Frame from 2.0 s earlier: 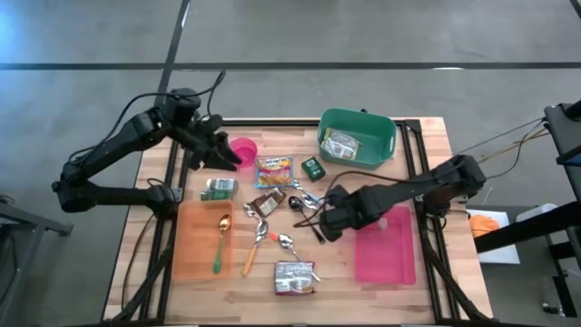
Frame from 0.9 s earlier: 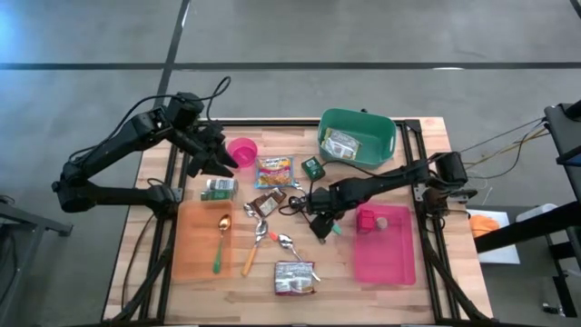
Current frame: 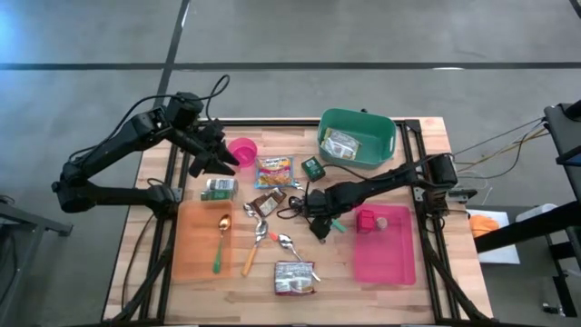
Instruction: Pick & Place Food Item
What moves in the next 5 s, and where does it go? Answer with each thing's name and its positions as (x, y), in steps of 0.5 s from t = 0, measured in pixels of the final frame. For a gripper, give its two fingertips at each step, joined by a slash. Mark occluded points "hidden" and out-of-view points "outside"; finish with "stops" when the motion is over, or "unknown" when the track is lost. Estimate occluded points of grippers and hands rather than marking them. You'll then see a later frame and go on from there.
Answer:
teal-handled spoon: (324, 213) (324, 213) (324, 213) (321, 208) (313, 197) (293, 169) (284, 154) (281, 150) (279, 151) stops
robot's left gripper: (238, 165)/(234, 174) (234, 169)/(231, 178) (229, 174)/(227, 183) (229, 173)/(227, 182) (234, 165)/(233, 174) (244, 147)/(245, 156) (259, 145)/(259, 154) (278, 146)/(279, 156) (282, 145)/(281, 156) (281, 151)/(281, 153) (281, 153)/(281, 154)
robot's right gripper: (322, 218)/(328, 209) (322, 215)/(323, 214) (323, 214)/(323, 213) (320, 212)/(321, 210) (312, 201)/(313, 200) (293, 175)/(294, 174) (281, 155)/(282, 154) (278, 152)/(279, 151) (277, 152)/(277, 151) (275, 155)/(275, 154) (273, 156)/(275, 153)

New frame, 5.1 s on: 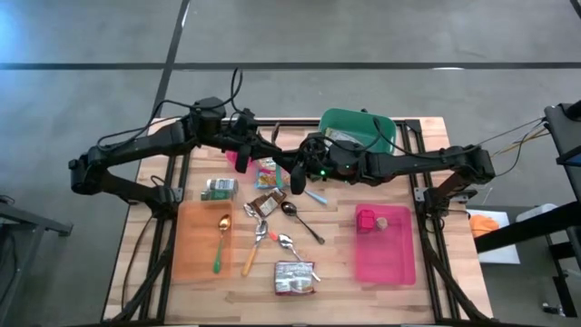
teal-handled spoon: (277, 153) (269, 160) (257, 165) (230, 187) (213, 215) (207, 234) (209, 239) (211, 241) (212, 243) stops
gold spoon with green handle: (221, 243) (221, 243) (221, 243) (221, 243) (221, 243) (221, 243) (221, 243) (220, 243) (218, 243) (211, 245) (208, 246)
robot's left gripper: (281, 153)/(281, 154) (273, 156)/(273, 156) (261, 161)/(261, 161) (235, 181)/(235, 182) (215, 213)/(215, 213) (208, 232)/(208, 232) (211, 234)/(212, 235) (211, 234)/(211, 235) (214, 236)/(214, 236) (210, 238)/(212, 238) (208, 240)/(209, 240)
robot's right gripper: (273, 156)/(275, 153) (272, 158)/(274, 154) (270, 166)/(274, 157) (269, 168)/(276, 156) (270, 170)/(277, 158) stops

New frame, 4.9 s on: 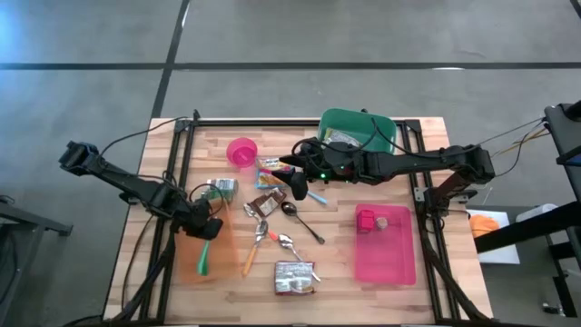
robot's left gripper: (208, 239)/(210, 239) (205, 239)/(209, 240) (198, 236)/(210, 240) (213, 206)/(220, 215) (228, 191)/(233, 200) stops
robot's right gripper: (272, 172)/(279, 160) (272, 172)/(279, 160) (272, 173)/(279, 160) (285, 190)/(294, 180) (296, 192)/(309, 185) (303, 180)/(316, 171) (294, 185)/(304, 173) (283, 187)/(297, 182) (278, 177)/(292, 173) (278, 180)/(291, 177) (275, 183)/(287, 180)

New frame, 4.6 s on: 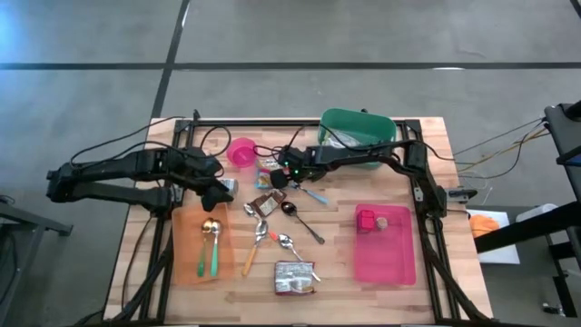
colorful snack packet: (274, 174) (273, 174) (272, 175) (271, 176) (278, 168) (291, 150) (312, 135) (334, 133) (355, 140) (371, 150) (371, 149)
robot's right gripper: (279, 181)/(292, 178) (275, 183)/(286, 180) (280, 182)/(283, 181) (280, 182)/(280, 182) (281, 172)/(282, 172) (291, 155)/(291, 155) (320, 139)/(320, 139) (339, 130)/(340, 130) (363, 134)/(363, 134) (374, 140)/(374, 140) (378, 137)/(378, 136)

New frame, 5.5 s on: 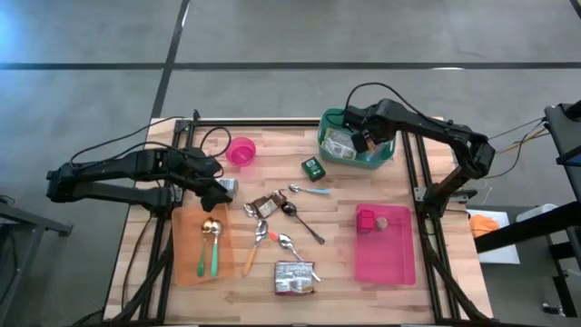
robot's right gripper: (383, 134)/(383, 134) (384, 142)/(384, 142) (382, 145)/(382, 145) (378, 148)/(382, 147) (373, 152)/(385, 147) (364, 155)/(377, 148) (323, 171)/(332, 160) (319, 192)/(326, 179) (321, 200)/(321, 186) (323, 203)/(322, 191) (326, 195)/(326, 194)

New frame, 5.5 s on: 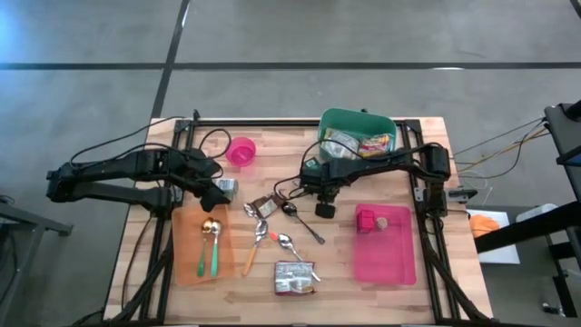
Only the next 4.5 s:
blue-handled spoon: (310, 187) (294, 172) (278, 157) (265, 145) (264, 146) (263, 149) (260, 154) (242, 173) (223, 199) (211, 226)
robot's left gripper: (224, 194)/(229, 202) (233, 186)/(238, 194) (250, 160)/(252, 168) (253, 151)/(254, 159) (268, 148)/(269, 159) (269, 159)/(269, 160) (268, 161)/(268, 161) (247, 175)/(247, 176) (225, 209)/(226, 210) (210, 232)/(210, 232)
robot's right gripper: (323, 196)/(323, 195) (298, 188)/(298, 187) (268, 167)/(268, 166) (266, 168)/(267, 167) (265, 171)/(266, 170) (264, 174)/(264, 173) (263, 175)/(264, 169) (267, 182)/(271, 172) (279, 174)/(288, 165) (283, 174)/(291, 163)

